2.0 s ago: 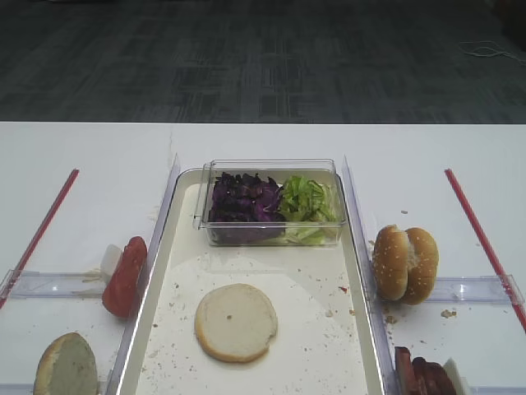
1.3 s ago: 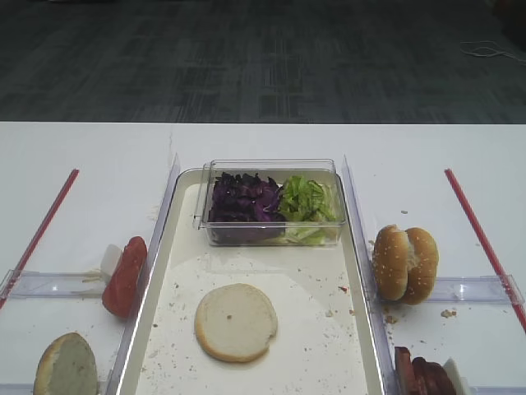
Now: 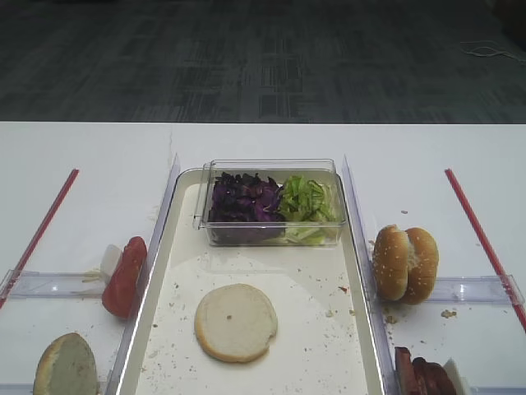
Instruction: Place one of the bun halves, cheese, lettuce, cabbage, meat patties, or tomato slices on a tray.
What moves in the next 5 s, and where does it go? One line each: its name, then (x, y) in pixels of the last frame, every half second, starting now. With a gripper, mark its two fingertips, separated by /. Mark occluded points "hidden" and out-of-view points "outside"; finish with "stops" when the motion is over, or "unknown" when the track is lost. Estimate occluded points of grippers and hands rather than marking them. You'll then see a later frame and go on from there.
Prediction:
green lettuce leaf: (302, 198) (302, 198) (302, 198) (302, 198) (302, 198) (302, 198) (302, 198) (302, 198) (303, 201) (302, 193) (299, 171)
robot's right gripper: outside outside (513, 227)/outside (464, 183)/(515, 189) (455, 173)/(505, 180) (385, 183)/(431, 183) (297, 176)/(337, 167) (283, 195)/(321, 184) (287, 206)/(316, 198) (300, 209)/(306, 207) (303, 178)/(307, 177)

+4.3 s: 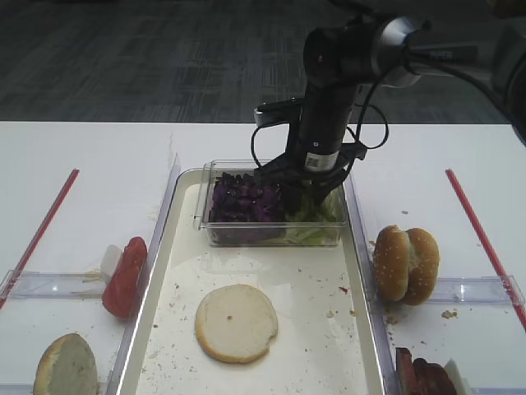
green lettuce leaf: (304, 203) (300, 181) (297, 158) (296, 139) (305, 137) (332, 158) (323, 185) (263, 244) (247, 283) (240, 299) (235, 307)
robot's right gripper: (290, 211)/(314, 204) (303, 205)/(307, 203) (299, 146)/(303, 145) (298, 120)/(303, 119) (300, 117)/(305, 116) (348, 154)/(353, 152) (328, 168)/(333, 166) (245, 235)/(250, 231) (243, 276)/(248, 272) (236, 300)/(240, 296) (227, 310)/(231, 306)

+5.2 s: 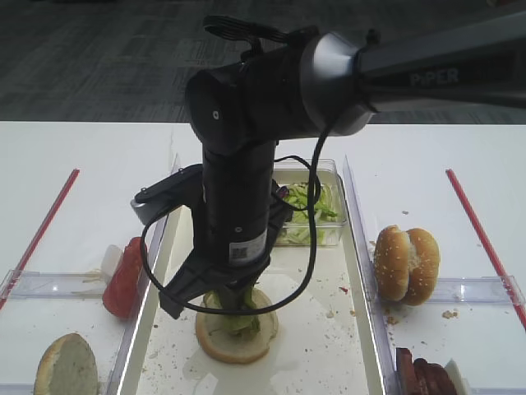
green lettuce leaf: (233, 309) (232, 311) (224, 316) (219, 318) stops
robot's right gripper: (227, 310)/(231, 306) (224, 313)/(235, 302) (217, 319)/(241, 295) (219, 318)/(244, 293) (208, 305)/(245, 270) (205, 266)/(244, 232) (346, 171)/(385, 160) (468, 151)/(513, 148) (487, 188)/outside outside outside

